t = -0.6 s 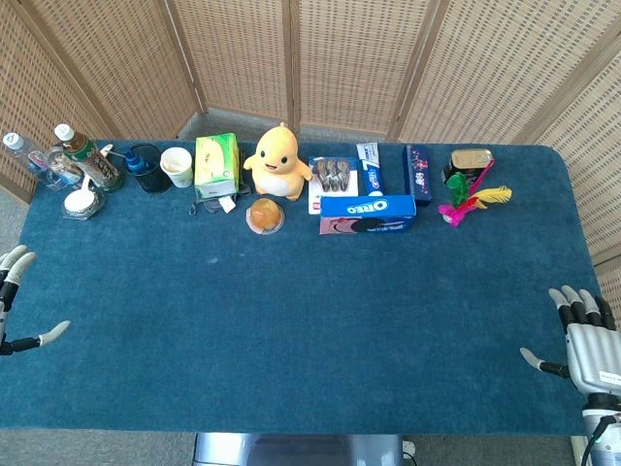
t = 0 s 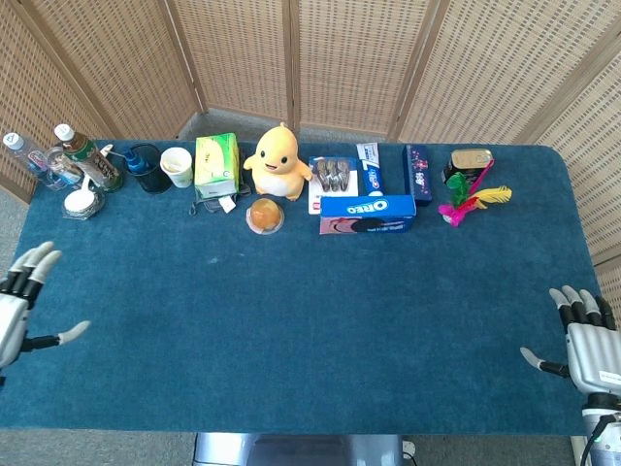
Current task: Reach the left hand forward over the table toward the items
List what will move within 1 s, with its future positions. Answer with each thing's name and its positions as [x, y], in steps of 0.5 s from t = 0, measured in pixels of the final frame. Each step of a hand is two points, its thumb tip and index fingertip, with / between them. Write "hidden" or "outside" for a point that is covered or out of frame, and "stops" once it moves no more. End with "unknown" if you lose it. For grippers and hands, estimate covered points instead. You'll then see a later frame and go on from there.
left robot hand: [88, 323]/[60, 253] [180, 331]/[194, 282] [252, 370]/[298, 341]

